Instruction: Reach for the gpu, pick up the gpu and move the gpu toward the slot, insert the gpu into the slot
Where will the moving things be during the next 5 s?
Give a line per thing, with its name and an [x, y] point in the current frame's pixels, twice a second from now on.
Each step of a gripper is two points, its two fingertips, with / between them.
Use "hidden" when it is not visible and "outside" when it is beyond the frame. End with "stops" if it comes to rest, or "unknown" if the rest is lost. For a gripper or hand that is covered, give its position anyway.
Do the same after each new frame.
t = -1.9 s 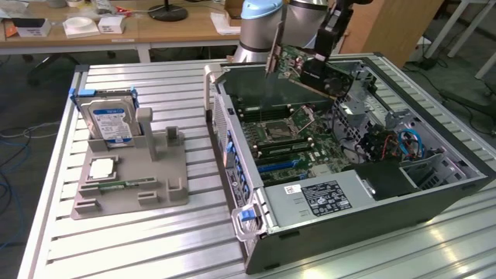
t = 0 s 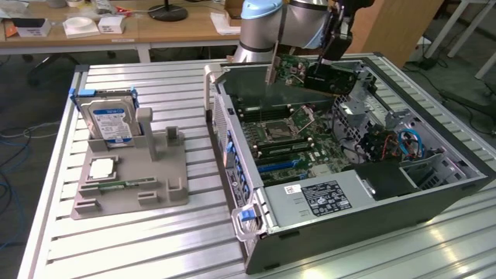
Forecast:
graphics card: [312, 75] [312, 77] [311, 78] [310, 80] [309, 83] [309, 88] [308, 92] [306, 96] [305, 100] [303, 105] [302, 110]
gripper: [319, 70]/[320, 74] [319, 72]/[320, 76] [318, 73]/[320, 78] [317, 75]/[319, 80] [316, 77]/[319, 82] [316, 82]/[319, 87] [315, 87]/[318, 92] [313, 91]/[316, 96] [309, 95]/[313, 100] [308, 98]/[311, 103] [308, 102]/[312, 107]

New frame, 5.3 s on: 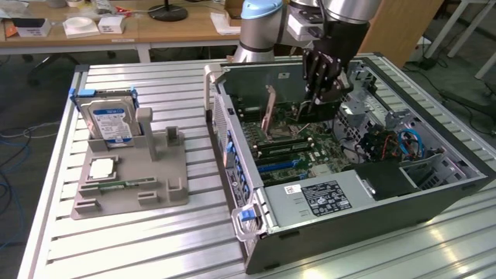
graphics card: [301, 113] [299, 118] [295, 121] [291, 123] [291, 127] [292, 130] [292, 133] [292, 137] [290, 140] [290, 143] [289, 146]
gripper: [308, 106]/[312, 111] [307, 110]/[311, 115] [300, 113]/[303, 118] [295, 115]/[299, 121] [296, 120]/[300, 125] [296, 122]/[299, 128] [296, 126]/[299, 132] [297, 130]/[300, 136] [296, 133]/[299, 138] [293, 134]/[296, 140] [293, 139]/[296, 145]

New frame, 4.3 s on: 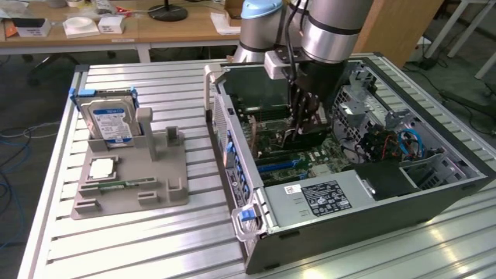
graphics card: [290, 142] [289, 145] [288, 148] [287, 151] [285, 152] [283, 154] [281, 155] stops
gripper: [294, 133]/[297, 139] [294, 137]/[296, 143] [293, 140]/[296, 146] [291, 143]/[293, 149] [288, 144]/[291, 150] [286, 146]/[289, 152] [285, 149]/[288, 154] stops

